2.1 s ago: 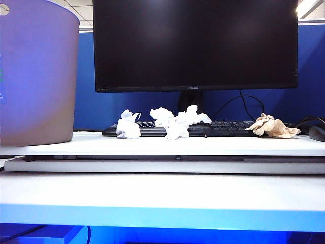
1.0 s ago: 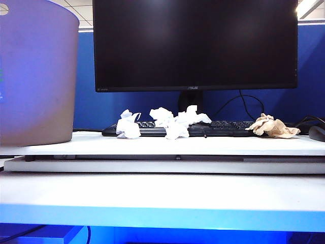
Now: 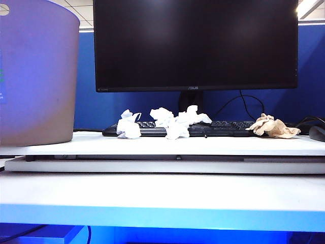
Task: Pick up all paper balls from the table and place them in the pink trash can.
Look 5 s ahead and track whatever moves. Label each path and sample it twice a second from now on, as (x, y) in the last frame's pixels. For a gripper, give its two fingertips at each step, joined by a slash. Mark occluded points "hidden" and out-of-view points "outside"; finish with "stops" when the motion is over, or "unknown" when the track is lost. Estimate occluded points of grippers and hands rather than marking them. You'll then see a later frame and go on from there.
white paper ball: (128, 125) (128, 125) (128, 125) (128, 125) (128, 125) (128, 125) (128, 125) (127, 125) (136, 116) (144, 78) (108, 1)
robot's left gripper: outside outside outside (171, 7)/(173, 8) (145, 71)/(161, 82) (122, 91)/(149, 106) (120, 113)/(145, 129) (122, 120)/(138, 130) (135, 124)/(137, 125) (142, 71)/(143, 72) outside

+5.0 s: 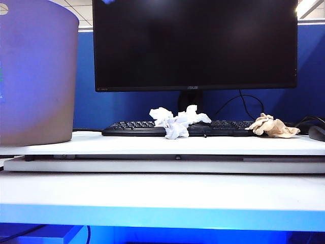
white paper ball: (176, 128) (176, 128) (176, 128) (176, 128) (176, 128) (178, 127) (180, 127) (180, 70) hidden hidden hidden
robot's left gripper: outside outside outside outside (166, 107)/(195, 107) (159, 119)/(187, 124) (175, 125)/(177, 126) (166, 56)/(168, 56) outside outside outside

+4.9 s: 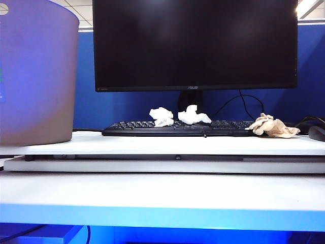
white paper ball: (162, 117) (162, 117) (162, 117) (162, 117) (162, 117) (164, 118) (166, 117) (166, 97) (162, 18) hidden hidden
robot's left gripper: outside outside (167, 83)/(192, 77) (146, 95)/(173, 99) (146, 107)/(172, 112) (155, 112)/(157, 113) (156, 113)/(174, 117) (163, 96)/(165, 97) outside outside outside

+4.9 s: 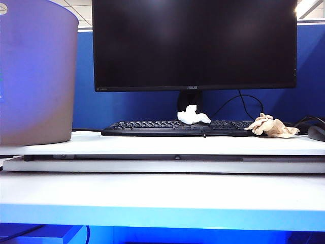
robot's left gripper: outside outside (173, 71)/(202, 59) (179, 94)/(207, 89) (181, 111)/(209, 108) (195, 112)/(202, 111) (199, 87)/(201, 86) (180, 91)/(209, 90) (181, 103)/(209, 103) (192, 110)/(196, 111) (181, 113)/(201, 115)

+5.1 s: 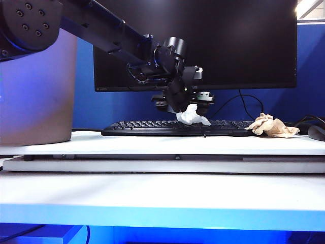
white paper ball: (192, 116) (188, 105) (183, 53) (141, 1) hidden hidden hidden hidden hidden hidden hidden
robot's left gripper: (179, 113)/(202, 115) (190, 121)/(192, 121) (183, 58)/(185, 58) outside outside outside (219, 25)/(248, 1) (250, 120)/(283, 109) (255, 110)/(287, 103) (260, 131)/(289, 128) (268, 127)/(270, 127)

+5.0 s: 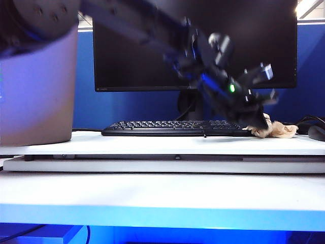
brown paper ball: (270, 127) (229, 35) hidden hidden (4, 9) hidden hidden hidden hidden hidden hidden
robot's left gripper: (268, 127)/(270, 127) outside outside outside outside outside outside outside stops

